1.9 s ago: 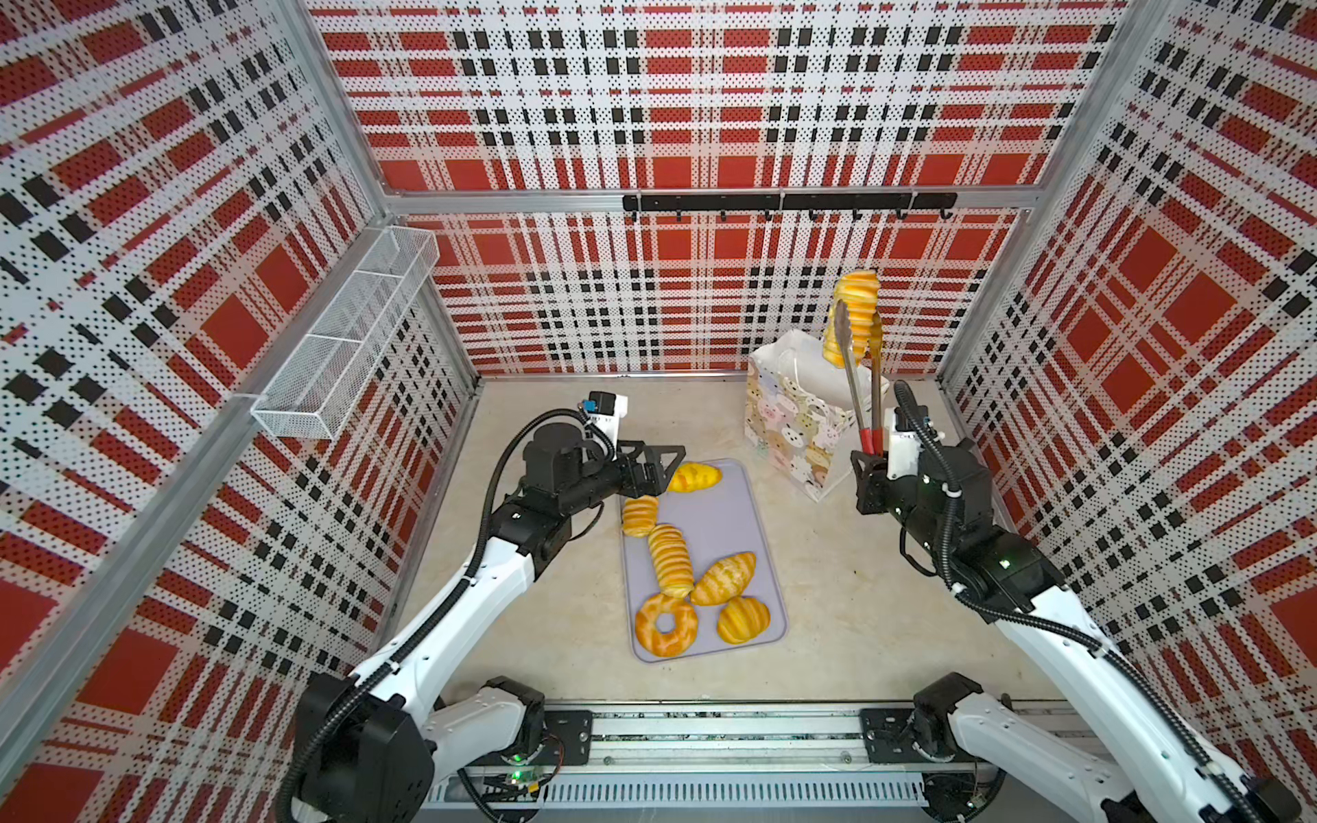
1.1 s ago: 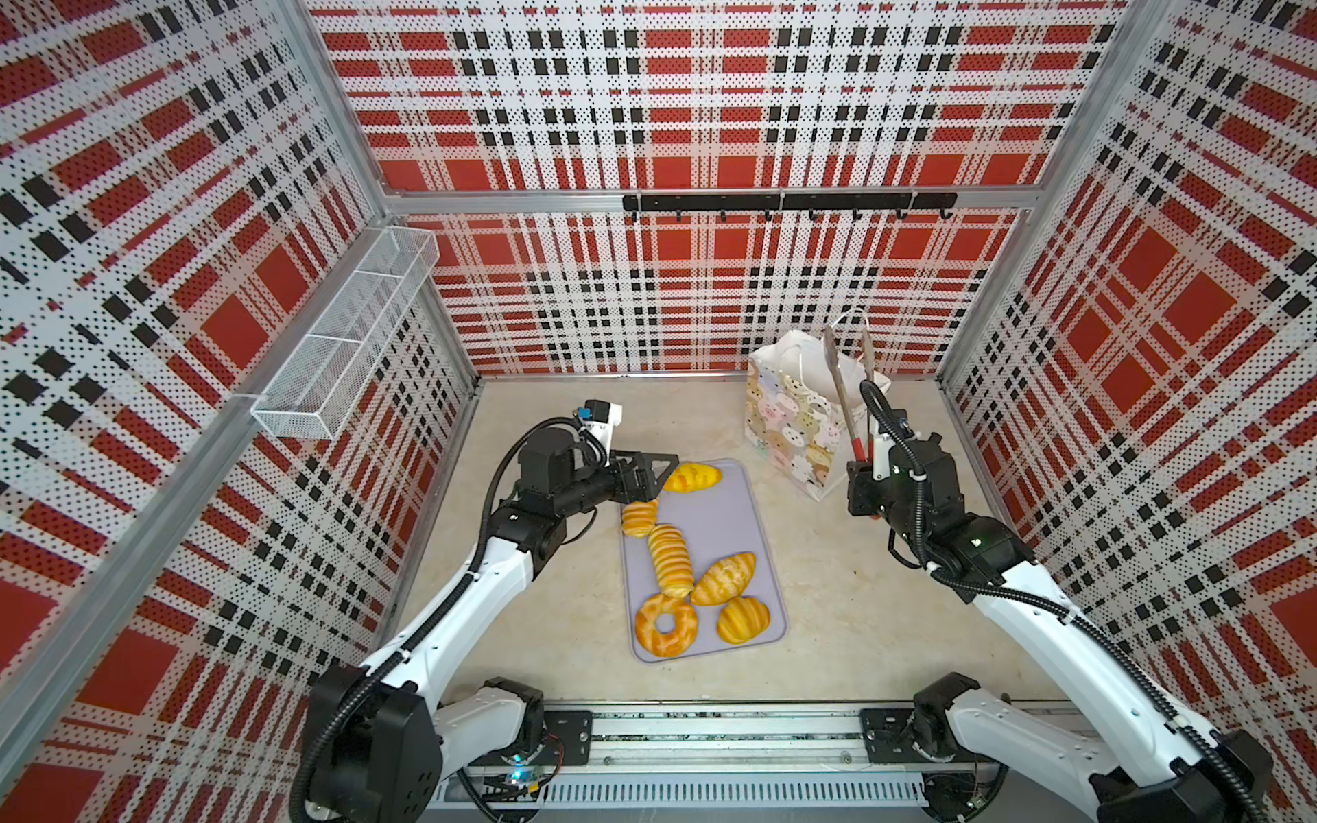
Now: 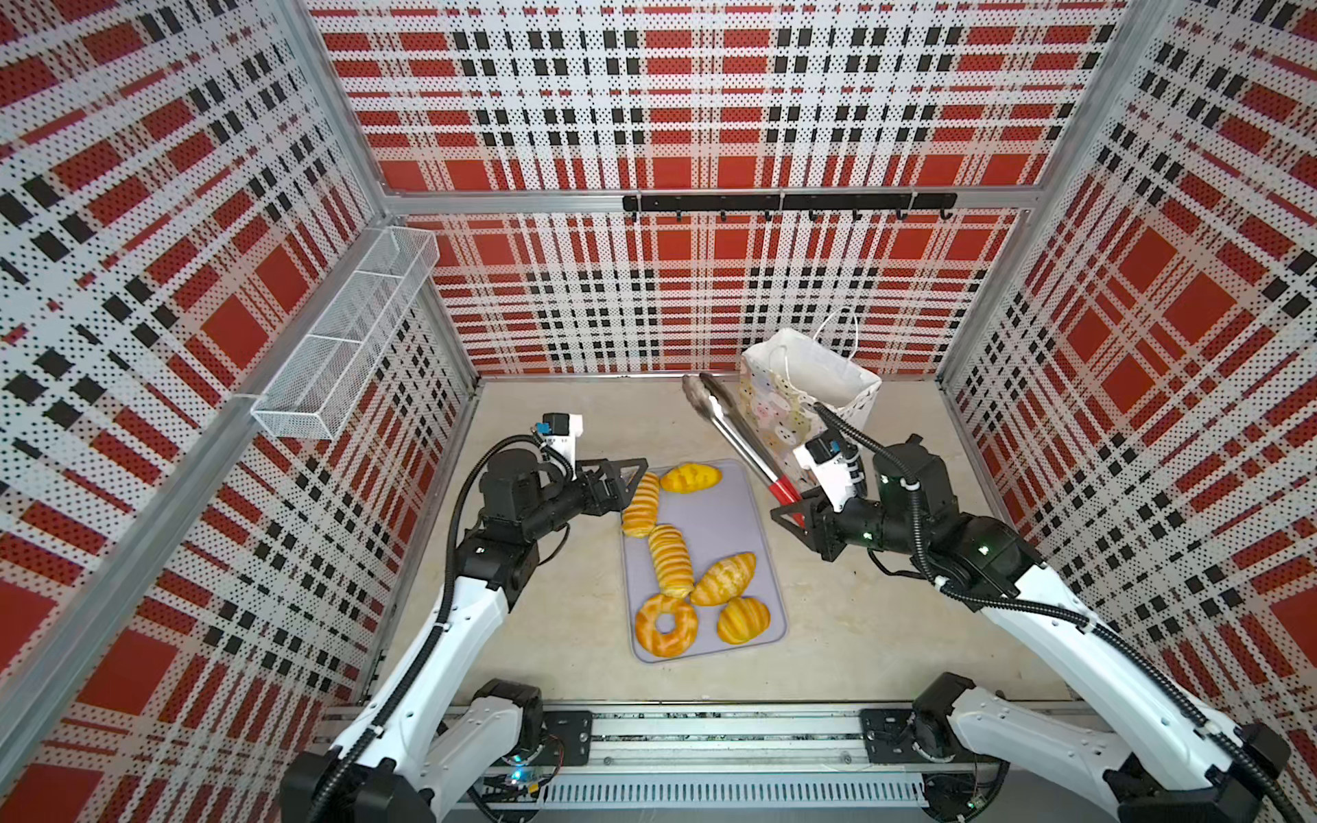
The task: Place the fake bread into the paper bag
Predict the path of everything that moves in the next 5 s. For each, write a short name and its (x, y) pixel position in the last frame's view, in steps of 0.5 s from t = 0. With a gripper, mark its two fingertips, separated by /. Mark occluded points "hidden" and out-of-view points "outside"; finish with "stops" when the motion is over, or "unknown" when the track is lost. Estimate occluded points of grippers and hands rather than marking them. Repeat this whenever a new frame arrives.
red-handled metal tongs: (747, 446) (743, 500) (753, 525) (753, 520) (753, 519) (753, 525) (752, 515) (749, 509) (743, 505) stops
robot's left gripper: (608, 463)/(646, 463) (604, 474)/(641, 468) (601, 510)/(638, 495) stops
robot's right gripper: (774, 512)/(783, 504) (762, 547)/(770, 541) (769, 569)/(778, 563) (776, 548)/(786, 537) (784, 542)/(792, 530) (797, 542)/(803, 528) (800, 524)/(803, 510) (797, 513)/(799, 500) (788, 510)/(789, 496) (788, 510)/(788, 501) (796, 513)/(798, 504)

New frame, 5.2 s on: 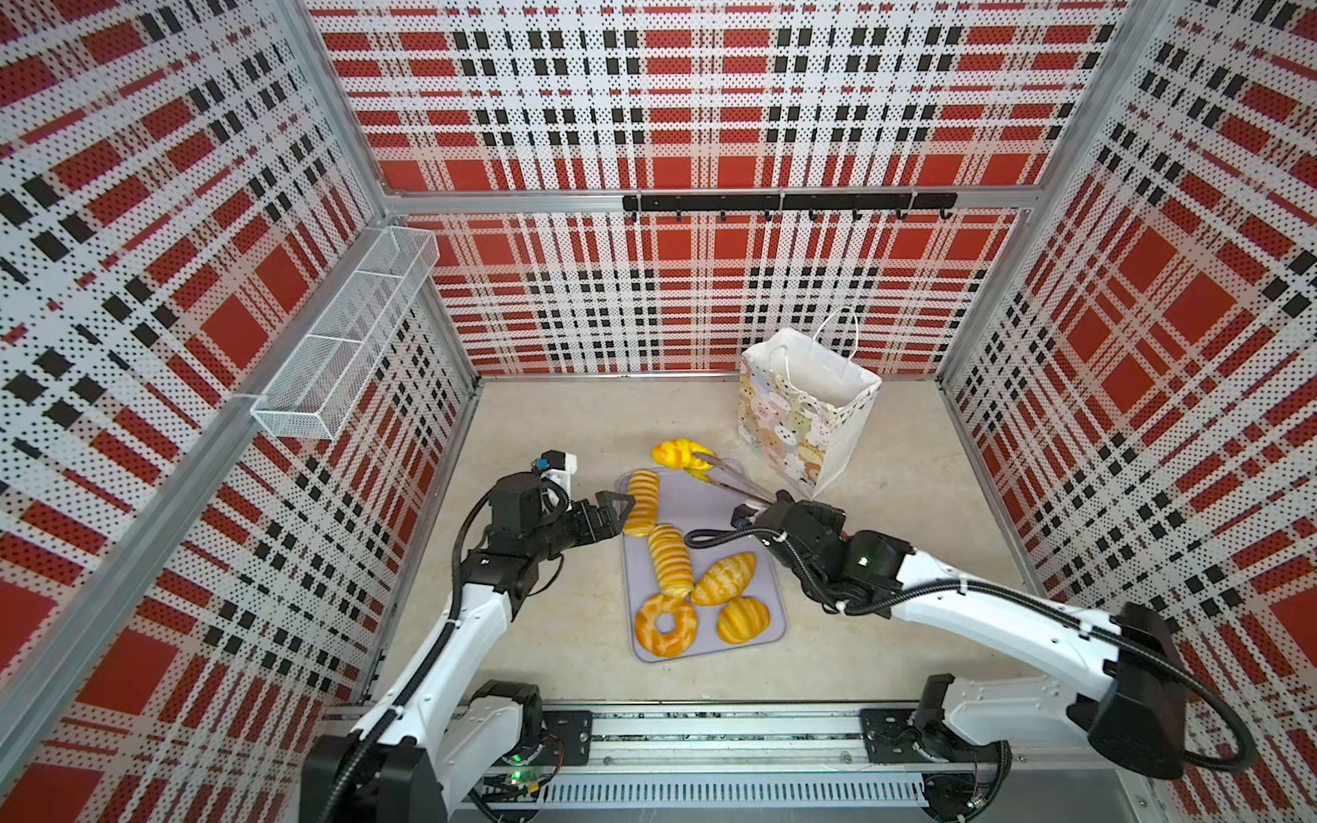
red-handled metal tongs: (749, 494) (757, 465) (777, 434) (806, 409) (841, 405) (847, 412) (842, 421) (802, 434) (752, 463) (739, 521) (737, 534)
small yellow bread roll: (681, 455) (689, 409) (719, 354) (764, 318) (816, 311) hidden hidden hidden hidden hidden hidden
robot's left gripper: (596, 509)/(633, 500) (595, 481)/(630, 479) (613, 461)/(648, 464) (639, 452)/(673, 455) (648, 449)/(683, 451) (649, 448)/(685, 453) (648, 447)/(684, 453) (626, 451)/(664, 452) (584, 481)/(623, 469) (581, 514)/(622, 498) (582, 530)/(624, 515)
robot's right gripper: (803, 514)/(806, 505) (812, 508)/(819, 500) (821, 491)/(830, 484) (829, 472)/(839, 467) (866, 461)/(877, 459) (858, 478)/(870, 476) (857, 480)/(874, 477) (848, 480)/(861, 476) (773, 525)/(782, 518) (759, 565)/(768, 560) (755, 575)/(765, 571)

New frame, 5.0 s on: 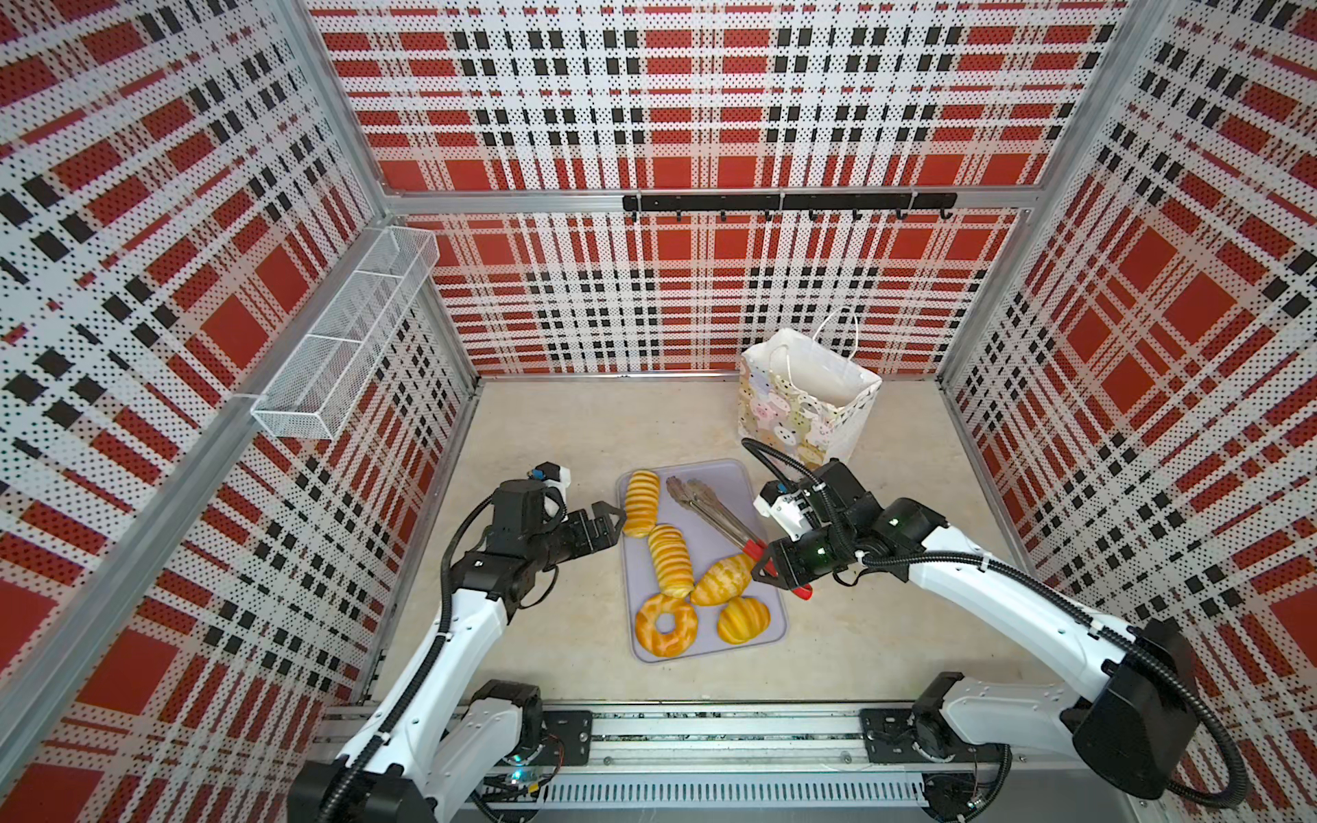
red-handled metal tongs: (737, 535) (735, 547) (733, 569) (723, 575) (728, 554) (740, 497) (779, 454) (799, 416) (827, 391) (845, 397) (847, 404)
ridged long bread: (671, 560) (671, 560) (671, 560) (671, 556) (673, 532) (684, 458) (735, 396) (763, 349) (804, 321) (831, 332) hidden
robot's left gripper: (582, 530)/(624, 515) (584, 530)/(626, 517) (593, 534)/(634, 523) (594, 535)/(635, 523) (588, 528)/(629, 517) (588, 498)/(624, 486) (588, 474)/(622, 468) (602, 463)/(633, 461) (619, 460)/(651, 460) (633, 456)/(666, 457) (635, 454)/(667, 455)
robot's right gripper: (754, 576)/(764, 572) (753, 586)/(763, 583) (752, 608)/(764, 603) (741, 616)/(754, 610) (748, 599)/(756, 596) (763, 548)/(772, 542) (799, 521)/(808, 516) (802, 482)/(813, 477) (830, 449)/(842, 447) (847, 455)/(860, 455) (844, 454)/(864, 454)

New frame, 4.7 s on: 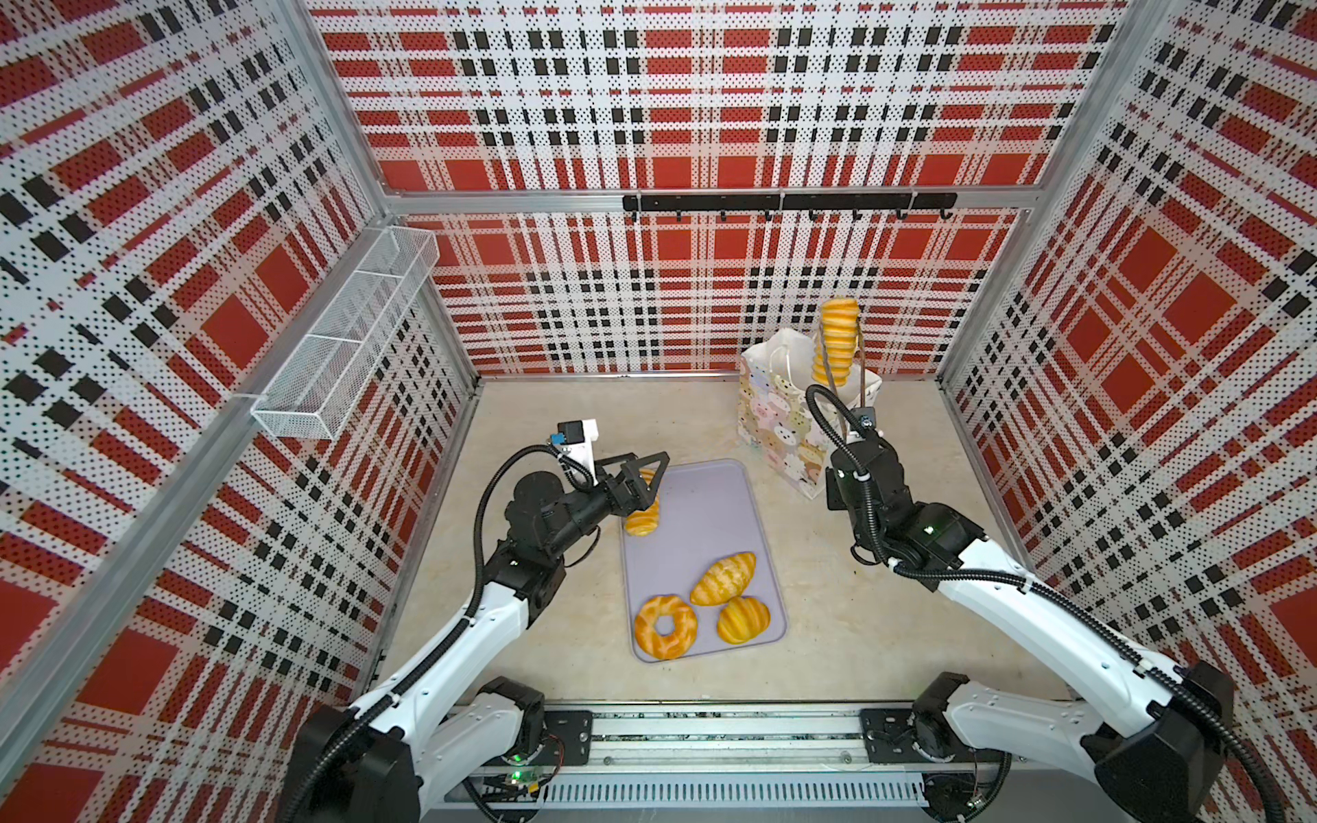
red-handled metal tongs: (848, 405) (847, 403) (821, 407) (769, 459) (725, 510) (705, 527) (693, 526) (690, 514) (718, 464) (771, 441) (824, 418)
ridged long bread: (642, 502) (642, 502) (642, 502) (642, 502) (642, 502) (642, 502) (640, 501) (642, 485) (671, 417) (733, 382) (796, 348)
robot's left gripper: (635, 456)/(667, 457) (635, 454)/(667, 455) (627, 458)/(660, 454) (591, 481)/(627, 468) (575, 513)/(616, 495) (576, 521)/(614, 503) (576, 523)/(614, 506) (577, 520)/(613, 503) (589, 476)/(619, 469) (636, 459)/(665, 467) (654, 460)/(684, 472)
robot's right gripper: (847, 457)/(864, 457) (844, 454)/(864, 454) (824, 472)/(838, 468) (768, 506)/(779, 500) (738, 552)/(749, 550) (709, 565)/(722, 565) (692, 560)/(703, 561) (698, 556)/(706, 556) (737, 524)/(745, 520) (796, 491)/(806, 486) (838, 478)/(851, 476)

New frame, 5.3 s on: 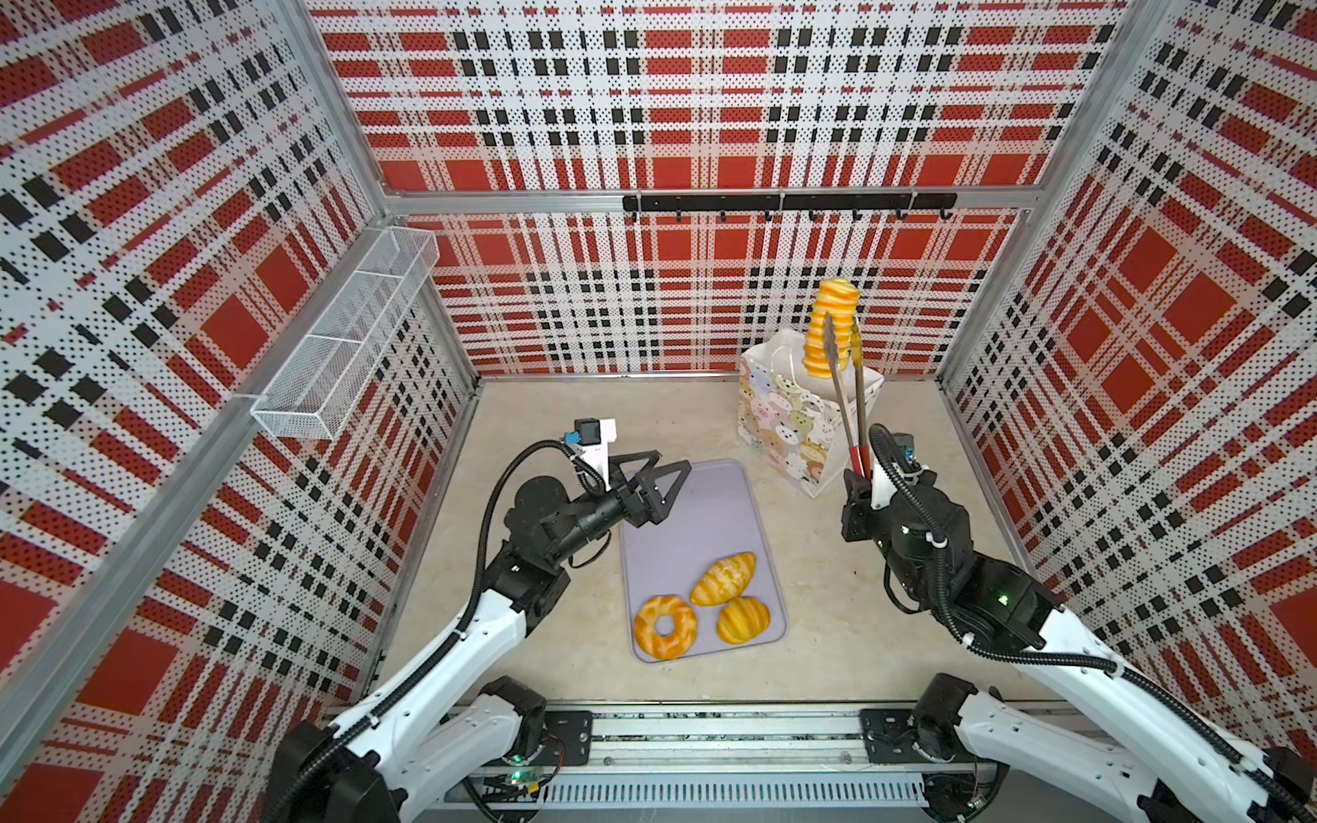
red-handled metal tongs: (852, 405) (850, 411) (844, 411) (798, 415) (775, 420) (766, 426) (760, 431) (755, 434) (750, 440) (744, 465) (738, 481)
round striped bun: (743, 619) (743, 619) (743, 619) (743, 619) (743, 619) (743, 619) (735, 593) (699, 486) (696, 459) stops
oval striped loaf: (722, 578) (722, 578) (722, 578) (722, 578) (722, 578) (722, 578) (713, 556) (670, 464) (665, 442) stops
ring-shaped bread: (665, 625) (665, 625) (665, 625) (665, 625) (665, 625) (665, 625) (661, 604) (644, 517) (646, 492) stops
lavender tray: (700, 560) (700, 560) (700, 560) (700, 560) (700, 560) (699, 559) (686, 540) (637, 460) (632, 442) stops
robot's left gripper: (658, 454)/(689, 465) (665, 453)/(697, 463) (643, 458)/(679, 456) (595, 510)/(626, 495) (608, 534)/(626, 526) (622, 545)/(632, 541) (614, 537)/(617, 536) (571, 469)/(573, 466) (565, 467)/(579, 446) (556, 466)/(591, 439) (567, 494)/(603, 476)
robot's right gripper: (847, 472)/(860, 471) (850, 468)/(867, 467) (843, 466)/(861, 465) (808, 476)/(822, 469) (792, 484)/(805, 476) (784, 489)/(797, 481) (781, 492)/(793, 484) (776, 494)/(788, 486) (772, 495)/(784, 487) (776, 521)/(789, 512) (772, 528)/(782, 516)

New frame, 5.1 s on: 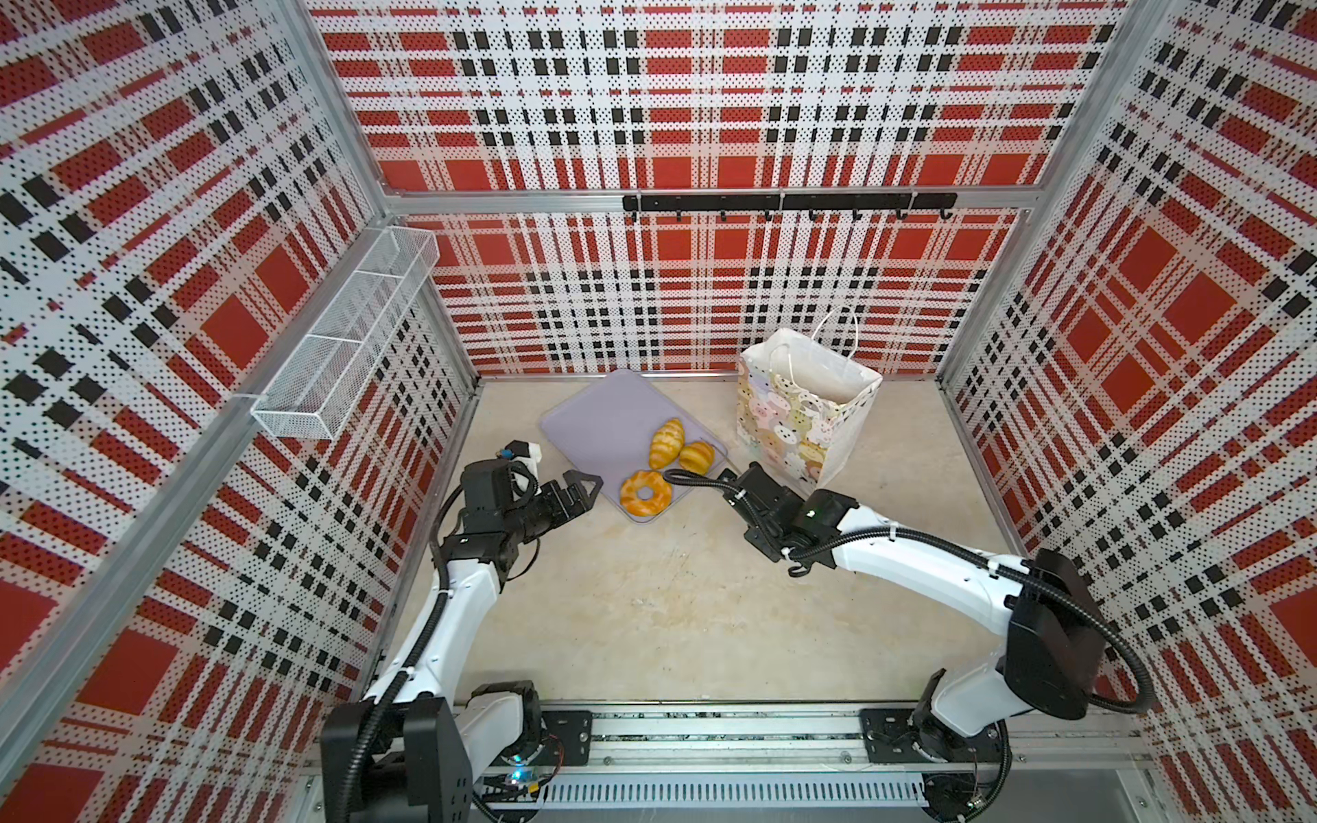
red-handled metal tongs: (737, 486) (731, 490) (722, 484) (729, 470) (737, 457) (790, 423) (834, 413) (842, 428) (840, 428) (845, 424) (852, 418)
round striped bun: (696, 459) (696, 459) (694, 457) (685, 425) (677, 393) (744, 336) (807, 325) (819, 350) (817, 356) hidden hidden
robot's left gripper: (567, 501)/(602, 481) (588, 510)/(620, 492) (588, 509)/(619, 491) (587, 509)/(618, 490) (612, 469)/(642, 465) (665, 461)/(697, 474) (680, 454)/(713, 467) (682, 453)/(714, 467) (682, 453)/(715, 467) (677, 451)/(711, 465) (589, 457)/(626, 448)
robot's right gripper: (767, 520)/(778, 507) (765, 522)/(776, 508) (762, 515)/(772, 502) (768, 510)/(775, 502) (775, 508)/(783, 500) (823, 480)/(834, 474) (845, 476)/(858, 473) (850, 482)/(865, 480) (849, 484)/(867, 482) (852, 484)/(871, 482) (832, 489)/(848, 483)

